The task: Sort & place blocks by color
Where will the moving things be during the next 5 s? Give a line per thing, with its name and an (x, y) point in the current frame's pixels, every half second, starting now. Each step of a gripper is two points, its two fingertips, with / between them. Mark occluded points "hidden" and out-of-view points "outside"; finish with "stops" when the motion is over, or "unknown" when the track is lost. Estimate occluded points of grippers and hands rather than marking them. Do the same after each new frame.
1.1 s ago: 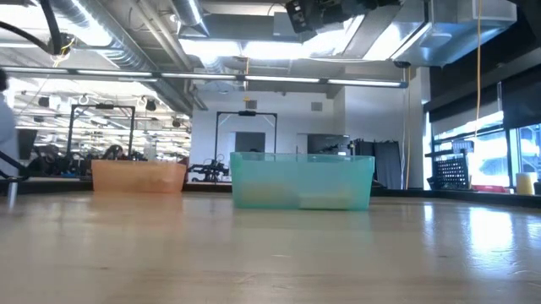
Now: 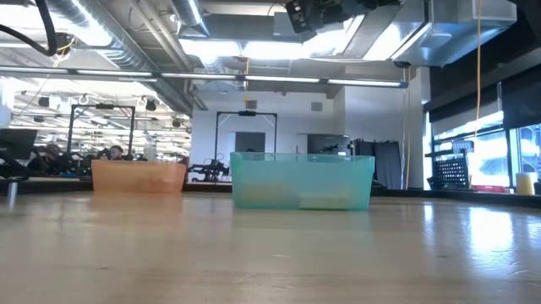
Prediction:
robot's left gripper: outside outside (60, 53)/(68, 37) (101, 41)/(101, 40) (105, 20)/(105, 20) (108, 19)/(108, 19) (108, 17)/(108, 17) (88, 28)/(88, 28) outside outside outside
robot's right gripper: (341, 8)/(310, 20) (342, 5)/(310, 19) outside/(327, 18) (349, 2)/(329, 21) outside/(326, 14) (335, 4)/(324, 17) (340, 21)/(340, 21) outside outside outside (455, 4)/(455, 4)

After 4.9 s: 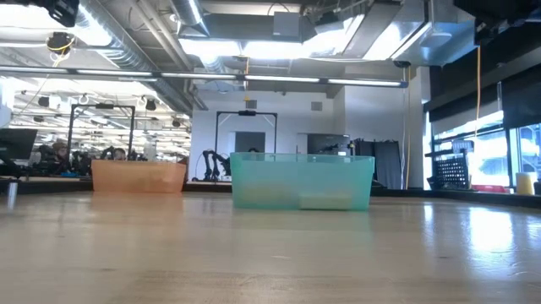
robot's left gripper: outside outside outside (96, 13)/(96, 13) (91, 29)/(91, 29) (103, 51)/(103, 51) stops
robot's right gripper: outside (441, 11)/(441, 11) (422, 54)/(422, 54) (426, 57)/(426, 57) (424, 74)/(424, 74) (424, 78)/(424, 78) stops

